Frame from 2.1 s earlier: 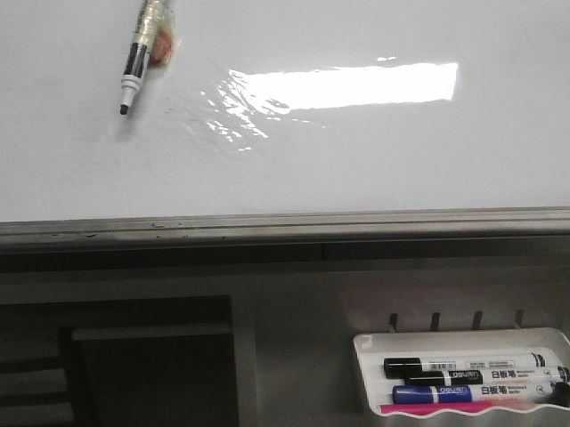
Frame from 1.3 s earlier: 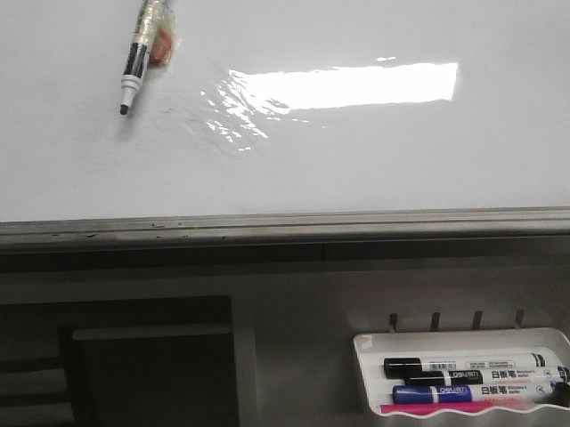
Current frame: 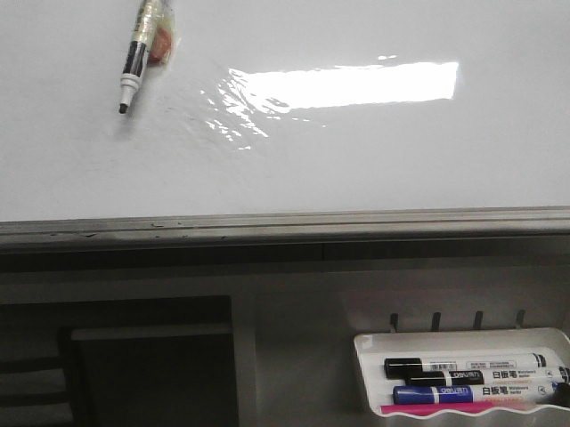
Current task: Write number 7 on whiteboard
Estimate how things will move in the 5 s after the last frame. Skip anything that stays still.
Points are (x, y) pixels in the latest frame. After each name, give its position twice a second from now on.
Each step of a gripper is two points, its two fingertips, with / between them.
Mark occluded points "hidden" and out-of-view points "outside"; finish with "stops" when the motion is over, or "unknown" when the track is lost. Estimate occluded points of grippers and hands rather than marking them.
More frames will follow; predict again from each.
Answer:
black marker with taped red magnet: (142, 42) (142, 42) (142, 42) (142, 42) (142, 42) (158, 40) (201, 38) (305, 68) (309, 61) (324, 33) (338, 6)
left gripper: outside outside outside (50, 25)/(0, 40) (165, 61)/(107, 68) (166, 64)/(136, 59) (208, 69)/(162, 66) (295, 117)/(201, 137) (299, 110)/(204, 133) (249, 60)/(169, 70) (198, 11)/(132, 7)
right gripper: outside outside outside outside outside outside outside (481, 12)/(469, 1) (400, 38)/(384, 9) (394, 21)/(377, 5) (405, 0)/(387, 0)

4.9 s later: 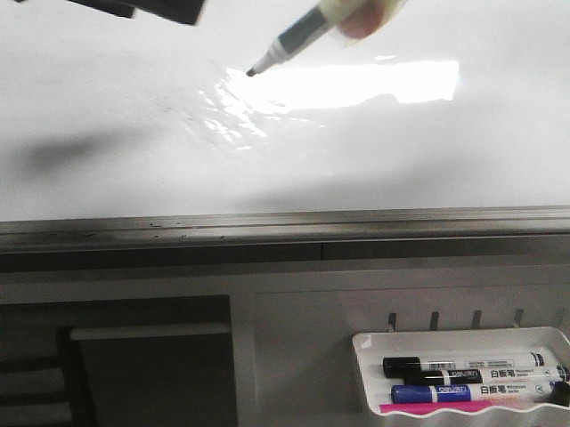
black marker with taped red magnet: (338, 6) hidden (358, 0) (358, 8) (401, 31) (402, 68) (376, 48) (368, 13) (365, 18) (358, 18) (343, 10)
left gripper: (198, 11)/(132, 7) outside outside outside outside outside outside (310, 46)/(197, 37) (349, 82)/(254, 78) (356, 72)/(276, 73) (345, 60)/(288, 76)
right gripper: (405, 0)/(387, 0) outside outside (401, 0)/(396, 0) (431, 9)/(441, 19) (431, 33)/(449, 53) (415, 31)/(435, 57) outside outside outside outside

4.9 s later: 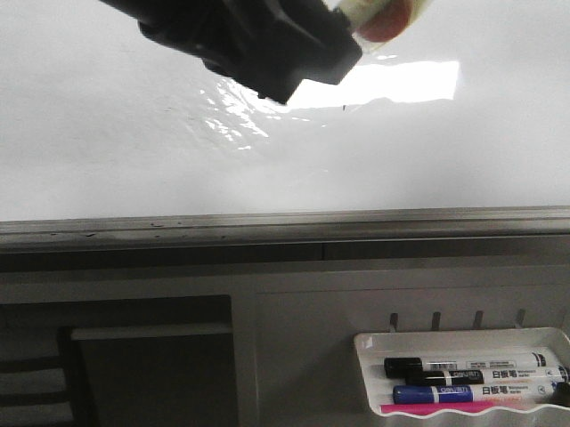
black marker with taped red magnet: (353, 12) (302, 0) (227, 23) (152, 46) (121, 57) stops
left gripper: (350, 68)/(292, 89) (325, 31)/(272, 21) (249, 54)/(204, 50) (172, 77)/(136, 79) (157, 74)/(99, 89) outside outside outside outside outside outside

